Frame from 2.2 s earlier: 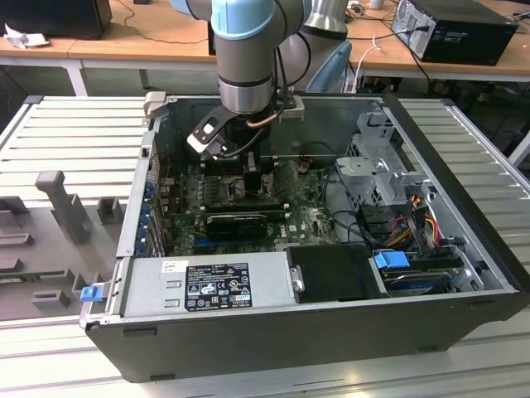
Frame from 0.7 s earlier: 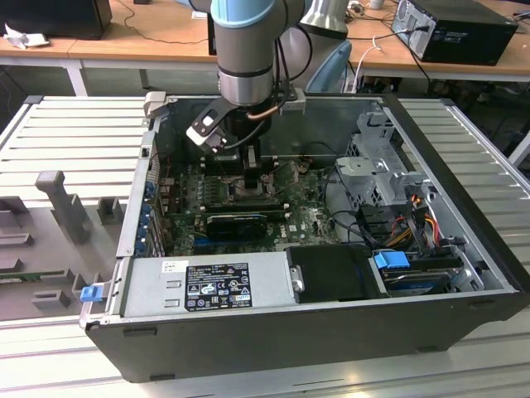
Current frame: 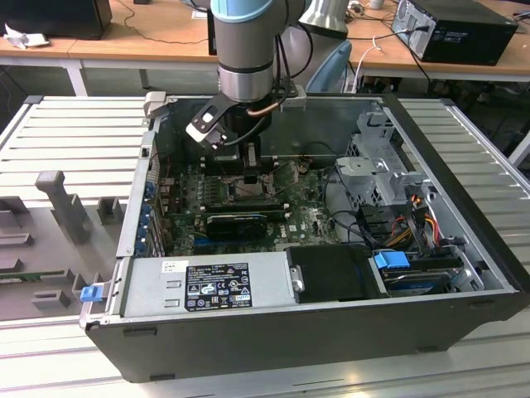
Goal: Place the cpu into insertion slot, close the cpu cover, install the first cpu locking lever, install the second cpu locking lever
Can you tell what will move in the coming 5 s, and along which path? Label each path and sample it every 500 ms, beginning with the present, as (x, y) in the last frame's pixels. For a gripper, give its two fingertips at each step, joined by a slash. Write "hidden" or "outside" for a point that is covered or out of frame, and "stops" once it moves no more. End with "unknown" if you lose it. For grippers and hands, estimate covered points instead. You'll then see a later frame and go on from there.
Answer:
gripper: (250, 184)/(250, 184) (250, 182)/(250, 182) (252, 181)/(252, 181) (255, 177)/(255, 177) (257, 174)/(257, 173) (259, 172)/(259, 171) (262, 170)/(262, 169) (263, 167)/(263, 167) (267, 167)/(267, 166) (269, 164)/(269, 164) (276, 164)/(276, 163)

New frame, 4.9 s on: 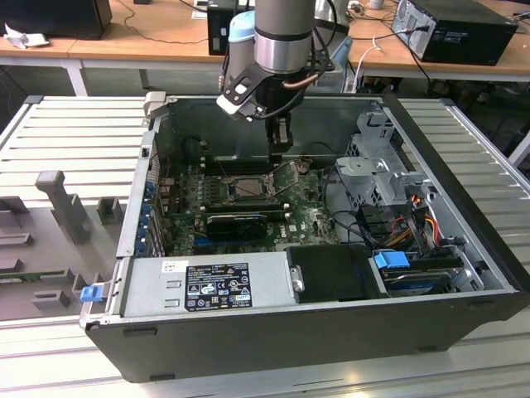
gripper: (274, 164)/(274, 163) (287, 163)/(287, 163) (288, 164)/(288, 163) (289, 164)/(289, 164) (294, 164)/(294, 164) (302, 166)/(302, 166) (308, 170)/(308, 170) (307, 173)/(307, 173) (305, 173)/(305, 173) stops

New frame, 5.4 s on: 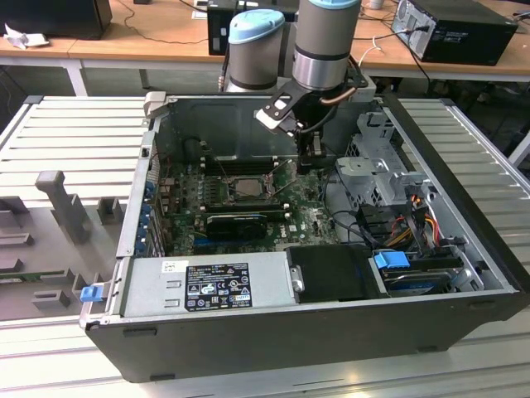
metal CPU socket cover: (282, 177) (280, 176) (279, 175) (277, 175) (275, 174) (272, 174) (270, 173) (268, 173) (260, 179) (249, 187) (249, 187)
gripper: (302, 173)/(302, 173) (300, 173)/(300, 173) (297, 173)/(297, 173) (293, 173)/(293, 173) (289, 173)/(289, 173) (286, 173)/(286, 173) (283, 174)/(283, 173) (280, 174)/(280, 173) (276, 174)/(276, 174) (269, 175)/(269, 175) (264, 179)/(264, 179)

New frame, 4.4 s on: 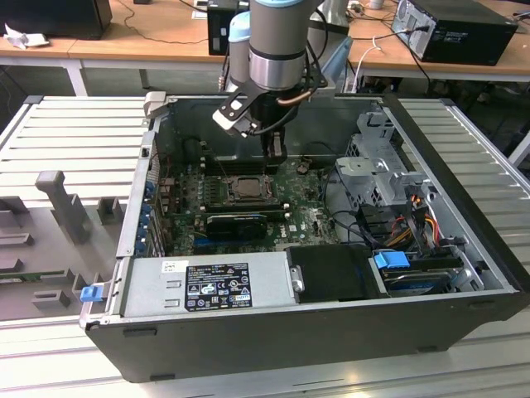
gripper: (269, 175)/(269, 175) (265, 179)/(264, 178) (258, 179)/(258, 179) (252, 179)/(252, 179) (249, 179)/(249, 179) (249, 178)/(249, 178) (249, 175)/(249, 175) (249, 173)/(249, 173) (250, 172)/(250, 171) (250, 167)/(250, 167) (250, 163)/(250, 162)

